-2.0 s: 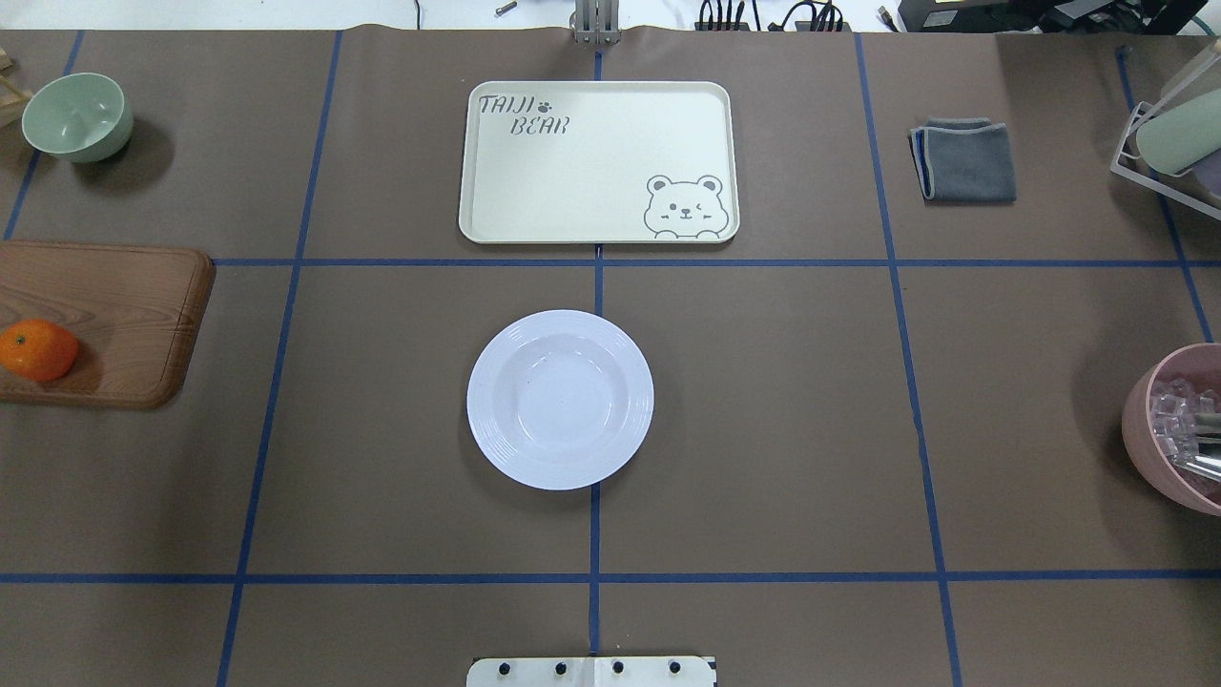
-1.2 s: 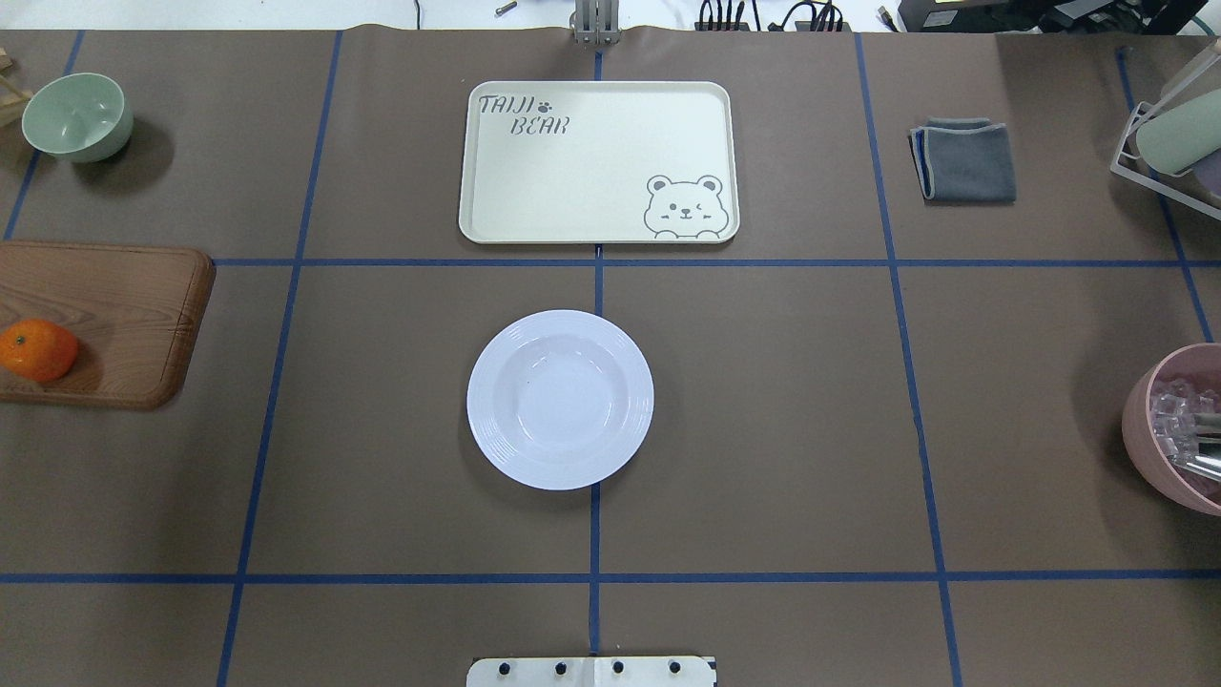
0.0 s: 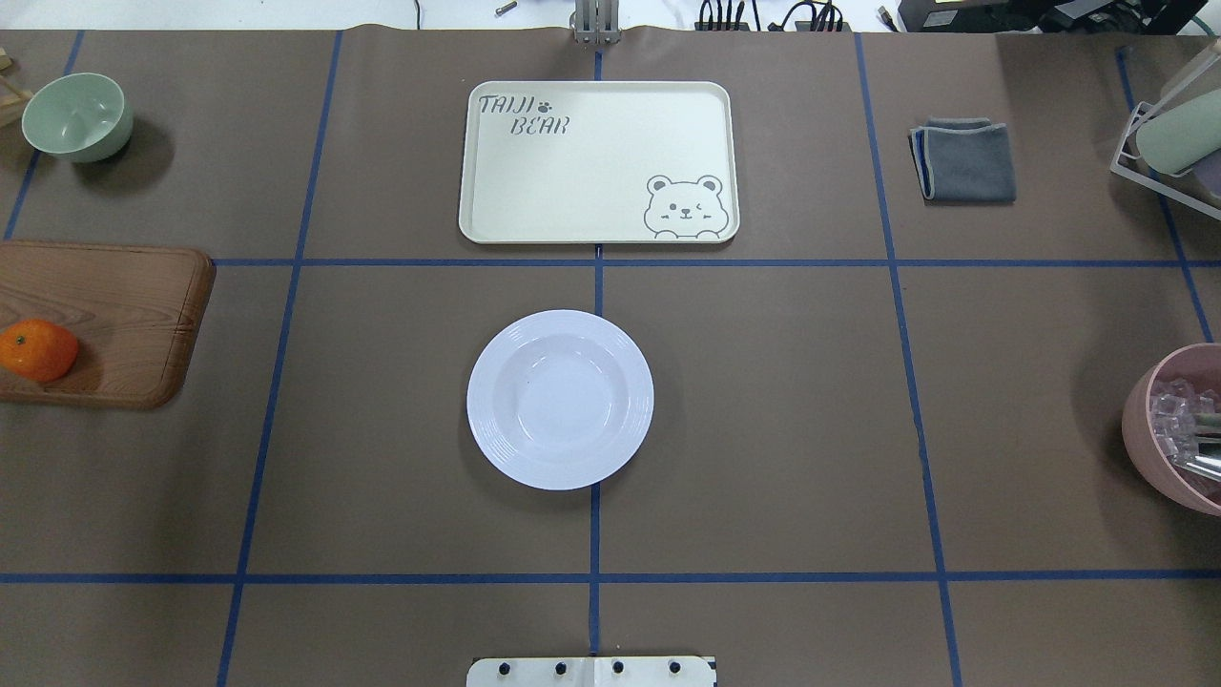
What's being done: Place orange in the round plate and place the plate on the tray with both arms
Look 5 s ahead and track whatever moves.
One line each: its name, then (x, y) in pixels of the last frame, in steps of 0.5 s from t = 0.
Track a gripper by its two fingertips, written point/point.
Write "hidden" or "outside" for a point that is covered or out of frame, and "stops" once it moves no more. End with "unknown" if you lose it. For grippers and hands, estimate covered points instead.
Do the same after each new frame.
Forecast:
orange: (36, 349) (36, 349) (36, 349) (36, 349) (38, 350) (41, 352) (44, 353) (176, 282) (415, 309) (563, 361) (568, 371)
robot's left gripper: outside outside outside/(40, 282) (7, 313)/(74, 314) (3, 328)/(71, 330) (15, 346)/(82, 349) (29, 351)/(80, 354) (133, 282)/(188, 277) (393, 311)/(451, 293) (534, 370)/(586, 350) (542, 387)/(593, 368)

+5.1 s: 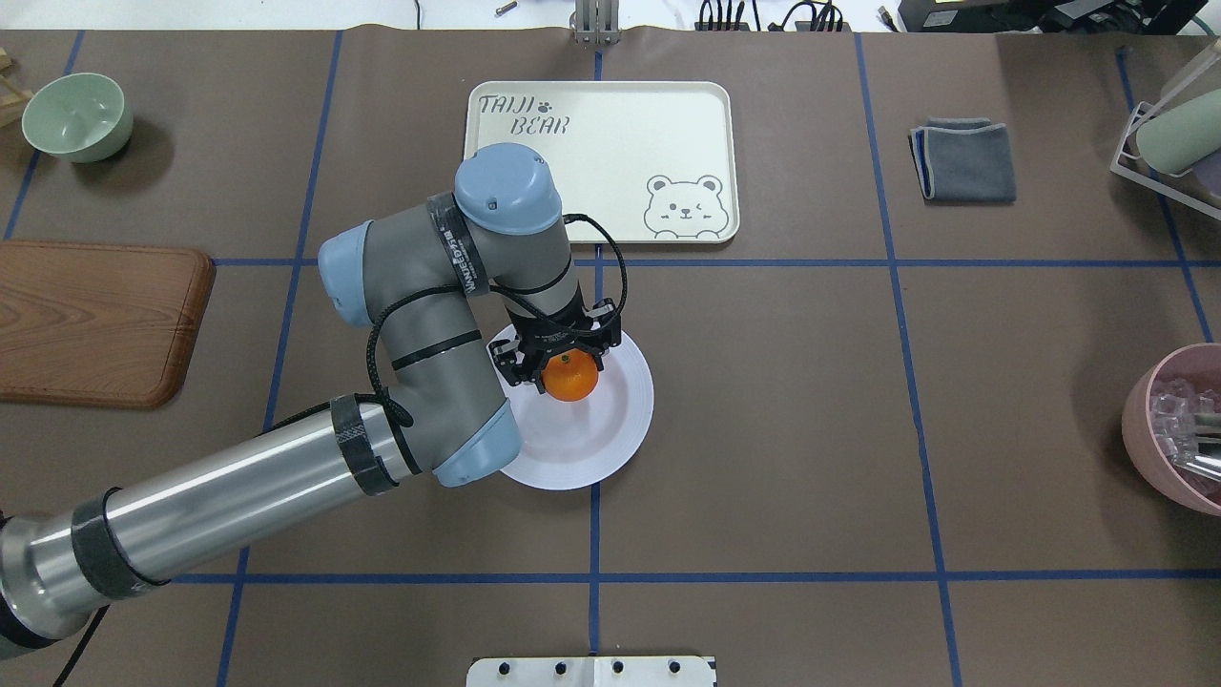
orange: (568, 372) (565, 395) (565, 395) (565, 395) (565, 395) (565, 395) (565, 395) (565, 395) (564, 395) (561, 395) (547, 390)
robot's left gripper: (542, 389)/(592, 370) (517, 393)/(583, 369) (467, 326)/(537, 300) (275, 169)/(353, 156) (116, 113)/(198, 106) (89, 117)/(171, 110) (84, 121)/(167, 114) stops
robot's right gripper: outside outside (1129, 214)/(1202, 224) (911, 229)/(971, 251) (718, 272)/(768, 307) (633, 346)/(680, 381) (611, 372)/(658, 404) (606, 372)/(653, 404) (592, 369)/(639, 401) (585, 370)/(632, 402) (576, 366)/(620, 399)

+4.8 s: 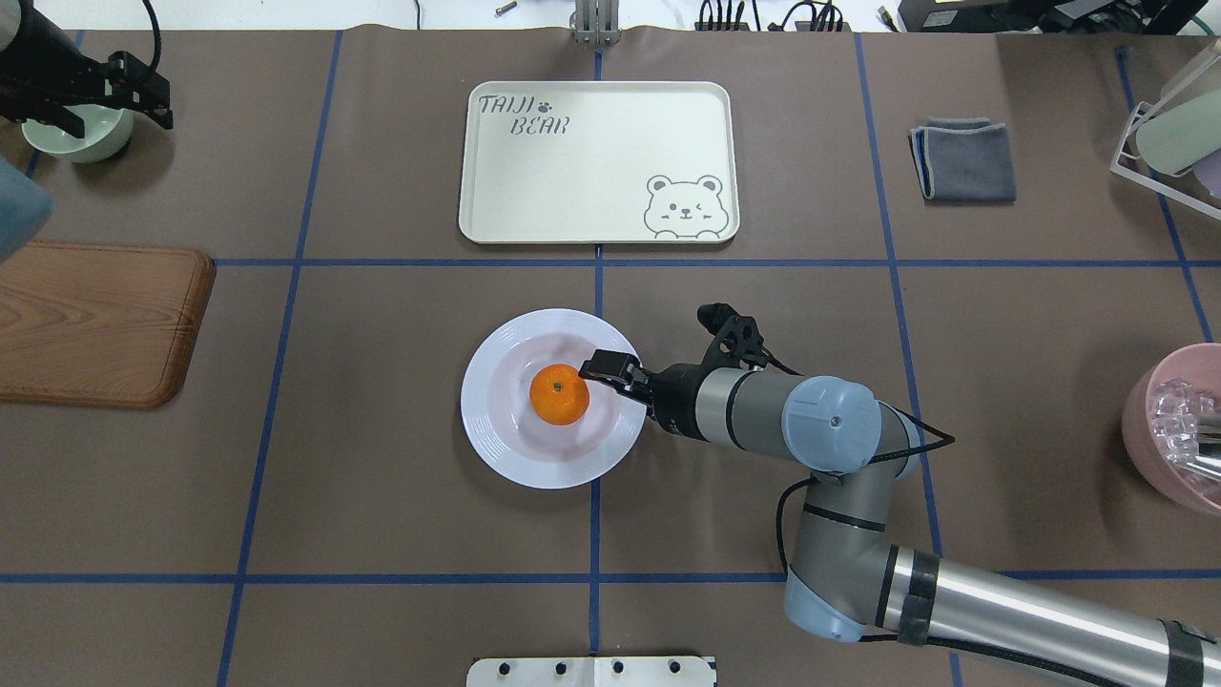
orange: (559, 395) (529, 384) (518, 313) (516, 227) (555, 134) (581, 121) (589, 126) stops
round white plate: (553, 397) (524, 387) (522, 325) (528, 248) (565, 152) (588, 134) (597, 142) (601, 153) stops
robot's left gripper: (84, 127)/(166, 120) (83, 127)/(165, 119) (82, 127)/(165, 120) (81, 128)/(163, 121) (82, 130)/(164, 122) (83, 132)/(166, 124) (83, 133)/(166, 125) (81, 133)/(163, 125) (62, 149)/(145, 141) (19, 174)/(104, 166) outside/(27, 182)
robot's right gripper: (581, 369)/(628, 402) (578, 367)/(601, 386) (576, 346)/(579, 349) (595, 244)/(597, 247) (631, 154)/(632, 157) (643, 142)/(644, 145) (658, 149)/(670, 168) (724, 142)/(778, 181) (944, 123)/(997, 168) (1105, 241)/(1166, 256) outside

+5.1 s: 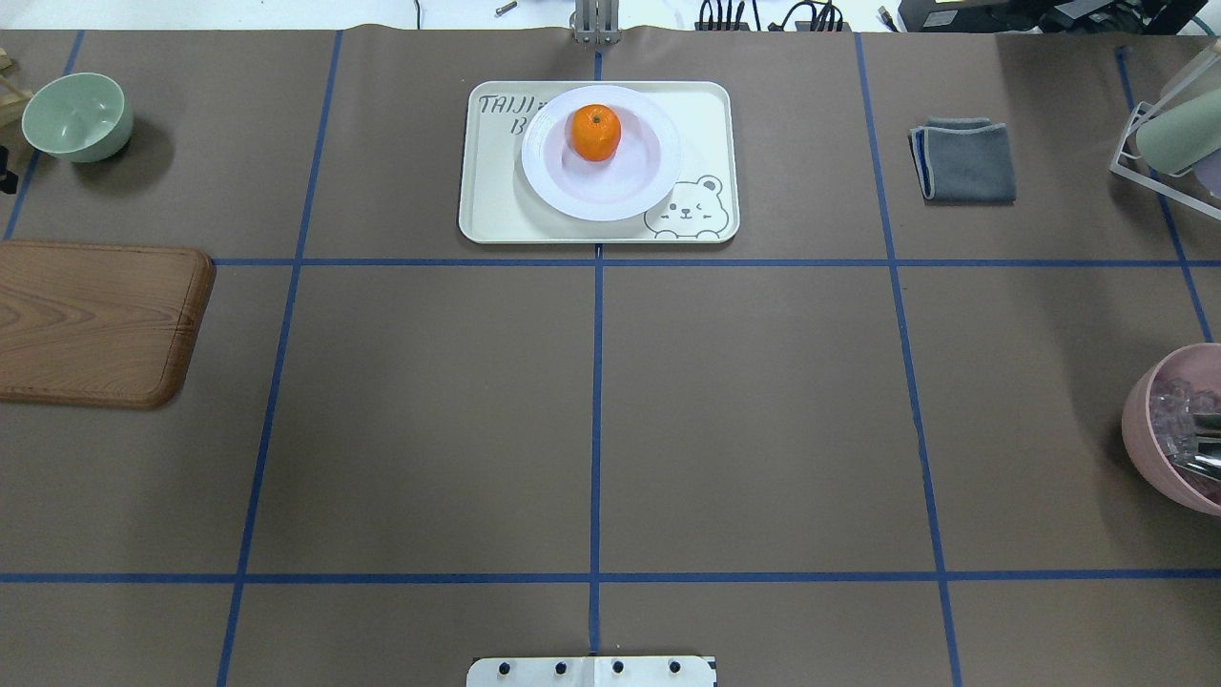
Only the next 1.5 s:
robot's left gripper: outside/(4, 186) outside outside outside

